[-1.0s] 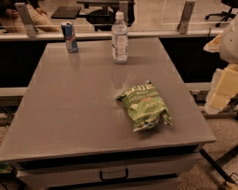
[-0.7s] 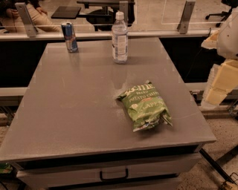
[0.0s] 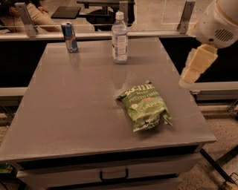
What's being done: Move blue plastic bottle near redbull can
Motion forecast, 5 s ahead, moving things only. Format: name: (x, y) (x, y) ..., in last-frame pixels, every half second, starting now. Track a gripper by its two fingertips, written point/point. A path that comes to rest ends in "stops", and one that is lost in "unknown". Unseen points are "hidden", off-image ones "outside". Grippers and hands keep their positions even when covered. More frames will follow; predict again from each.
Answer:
clear plastic water bottle: (120, 39) (120, 39) (120, 39) (120, 39) (120, 39) (120, 39) (120, 39) (120, 39) (120, 39) (116, 35) (109, 27)
robot gripper: (184, 85)/(187, 34) (171, 73)/(178, 33) (158, 61)/(168, 32) (146, 52)/(157, 31) (135, 47)/(144, 30) (123, 45)/(131, 29) (117, 43)/(126, 28) (114, 42)/(122, 29) (113, 40)/(118, 32) (110, 38)/(114, 31) (103, 30)/(107, 23)

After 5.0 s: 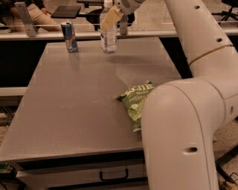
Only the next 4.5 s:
clear plastic water bottle: (109, 27) (99, 24) (92, 23) (91, 22) (90, 23) (88, 24) (86, 24) (85, 29) (84, 35) (84, 35)
robot gripper: (103, 30)/(107, 23) (93, 25)/(98, 19) (85, 23)/(91, 17) (83, 22)/(90, 17) (81, 23)/(89, 17) (79, 24)/(88, 18) (77, 25)/(87, 19) (76, 31)/(86, 24) (75, 36)/(85, 29) (75, 37)/(86, 29)

